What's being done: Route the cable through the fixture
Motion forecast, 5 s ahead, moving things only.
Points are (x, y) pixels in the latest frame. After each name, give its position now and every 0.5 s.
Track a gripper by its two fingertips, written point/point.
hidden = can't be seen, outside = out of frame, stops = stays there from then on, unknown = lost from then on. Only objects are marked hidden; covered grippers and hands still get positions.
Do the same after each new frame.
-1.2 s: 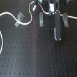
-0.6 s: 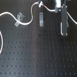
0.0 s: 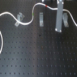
robot gripper: (59, 11)/(59, 10) (60, 12)/(59, 11) (60, 14)/(60, 12) (59, 16)/(58, 14) (56, 17)/(55, 15) (58, 16)/(58, 14) (60, 15)/(59, 13) (57, 16)/(57, 14) (56, 16)/(56, 14) (57, 17)/(57, 15) (59, 18)/(58, 16)

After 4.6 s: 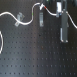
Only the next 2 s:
robot gripper: (58, 17)/(57, 15) (59, 18)/(59, 16) (59, 20)/(59, 18) (58, 20)/(58, 19) (55, 21)/(55, 19)

